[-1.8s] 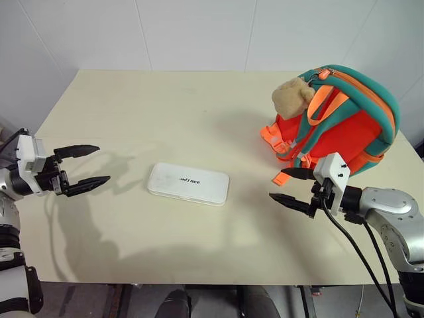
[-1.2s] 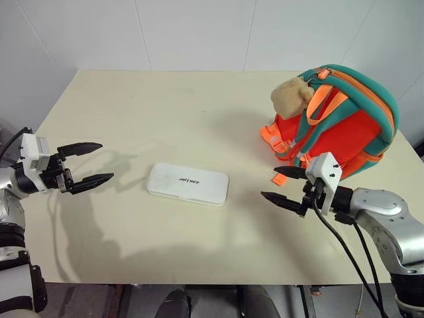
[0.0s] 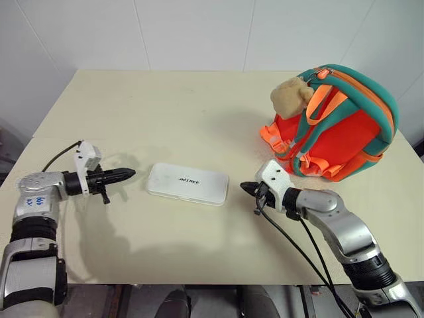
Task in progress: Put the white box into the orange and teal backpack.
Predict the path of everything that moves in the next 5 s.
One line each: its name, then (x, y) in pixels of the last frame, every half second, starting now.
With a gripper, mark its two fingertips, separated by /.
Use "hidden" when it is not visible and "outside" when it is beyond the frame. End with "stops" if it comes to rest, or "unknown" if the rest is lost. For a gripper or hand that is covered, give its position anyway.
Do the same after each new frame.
white box: (188, 184) (188, 184) (193, 185) (198, 194) (202, 204) (205, 208) stops
left gripper: (134, 172)/(136, 173) (144, 174)/(145, 175) (154, 178)/(155, 180) (156, 190)/(157, 192) (158, 203)/(159, 205) (160, 207)/(161, 209) (158, 206)/(159, 207) (144, 187)/(152, 197) (135, 180)/(145, 193) (144, 194)/(151, 201) (156, 203)/(163, 204)
right gripper: (241, 184)/(240, 185) (236, 191)/(235, 193) (234, 191)/(233, 193) (239, 197)/(238, 199) (245, 204)/(244, 205) (253, 206)/(252, 207) (264, 203)/(262, 205) (270, 186)/(263, 204) (277, 178)/(266, 202) (270, 180)/(260, 204) (258, 183)/(249, 207)

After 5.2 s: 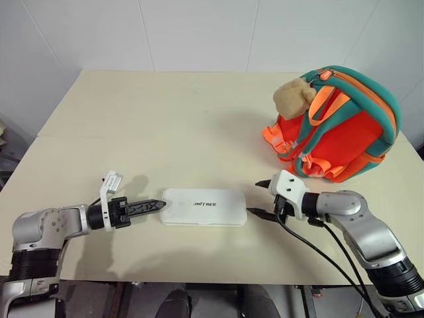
white box: (203, 207) (203, 206) (203, 205) (204, 202) (205, 200) (198, 188) (194, 180) (193, 178) (192, 178) (187, 172) (164, 156)
orange and teal backpack: (337, 124) (343, 126) (343, 126) (343, 126) (343, 126) (343, 125) (345, 122) (342, 124) (340, 124) (333, 122) (307, 130)
tan plush zipper charm: (291, 98) (298, 99) (298, 99) (298, 99) (298, 99) (299, 98) (303, 95) (297, 97) (295, 96) (286, 91) (255, 99)
left gripper: (159, 203)/(166, 203) (166, 203)/(174, 201) (172, 204)/(180, 203) (181, 201)/(185, 199) (182, 198)/(185, 197) (176, 186)/(179, 185) (173, 178)/(176, 177) (171, 177)/(174, 175) (169, 177)/(173, 175) (165, 173)/(168, 171) (144, 158)/(146, 155)
right gripper: (254, 184)/(246, 209) (254, 182)/(245, 207) (253, 182)/(244, 206) (253, 182)/(244, 206) (255, 180)/(246, 204) (295, 156)/(276, 175) (327, 138)/(302, 150) (325, 129)/(303, 136) (297, 128)/(292, 128) (285, 124)/(282, 125) (254, 123)/(251, 124)

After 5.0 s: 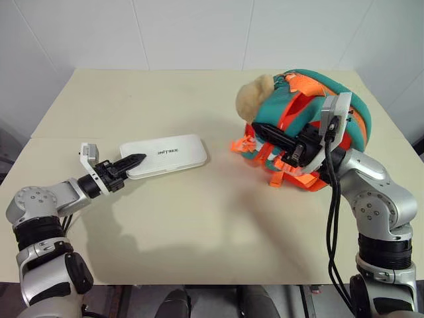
white box: (164, 156) (154, 152) (146, 148) (130, 129) (130, 120) (158, 133) (199, 142) (244, 151) hidden hidden hidden
orange and teal backpack: (307, 130) (266, 145) (260, 162) (263, 164) (262, 160) (264, 158) (263, 157) (263, 156) (262, 157) (261, 158) (258, 157)
tan plush zipper charm: (255, 99) (220, 123) (210, 158) (219, 165) (219, 162) (220, 160) (218, 159) (215, 156) (213, 159) (211, 162) (213, 158)
left gripper: (144, 158)/(146, 155) (134, 152)/(137, 149) (126, 150)/(129, 147) (107, 135)/(109, 133) (102, 129)/(104, 128) (126, 136)/(129, 139) (168, 140)/(171, 149) (215, 142)/(217, 159) (228, 147)/(226, 164) (233, 148)/(229, 168) (209, 130)/(210, 160)
right gripper: (254, 123)/(251, 124) (237, 144)/(235, 146) (236, 193)/(233, 195) (247, 201)/(244, 204) (246, 194)/(243, 196) (244, 191)/(242, 193) (243, 189)/(241, 191) (242, 187)/(239, 189) stops

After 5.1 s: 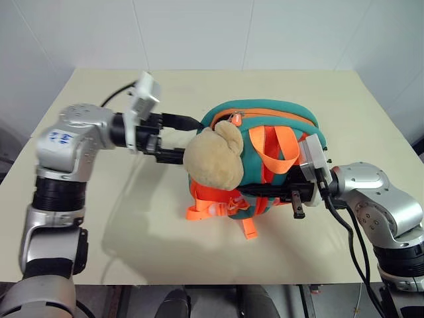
tan plush zipper charm: (214, 157) (212, 161) (211, 156) (210, 148) (191, 143) (160, 133) (158, 166) (165, 187) (169, 175) (175, 186) (176, 185)
left gripper: (205, 126)/(206, 158) (176, 122)/(180, 157) (203, 132)/(215, 167) (215, 137)/(225, 159) (195, 134)/(203, 150) (164, 125)/(170, 139) (164, 159)/(166, 173) (174, 180)/(172, 193) (174, 161)/(178, 184) (144, 156)/(148, 179) (124, 141)/(131, 166)
right gripper: (238, 187)/(236, 189) (239, 187)/(236, 189) (237, 183)/(235, 185) (235, 181)/(232, 183) (235, 184)/(232, 186) (235, 185)/(233, 187) (235, 185)/(233, 187) (235, 185)/(233, 187) (251, 184)/(240, 199) (282, 177)/(279, 211) (326, 156)/(318, 186)

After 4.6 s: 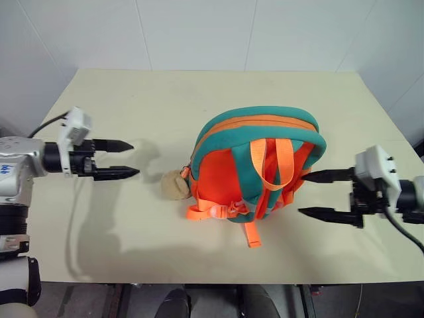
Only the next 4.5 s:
left gripper: (134, 147)/(140, 171) (122, 139)/(128, 165) (119, 134)/(125, 162) (120, 135)/(127, 164) (121, 137)/(128, 166) (123, 136)/(130, 163) (131, 129)/(142, 154) (146, 119)/(161, 141) (147, 116)/(162, 137) (147, 113)/(163, 133)
right gripper: (301, 178)/(297, 209) (332, 151)/(323, 180) (342, 143)/(329, 170) (342, 143)/(328, 169) (333, 145)/(318, 171) (321, 149)/(305, 174) (325, 149)/(305, 172) (347, 138)/(320, 159) (364, 126)/(333, 145) (381, 115)/(345, 130)

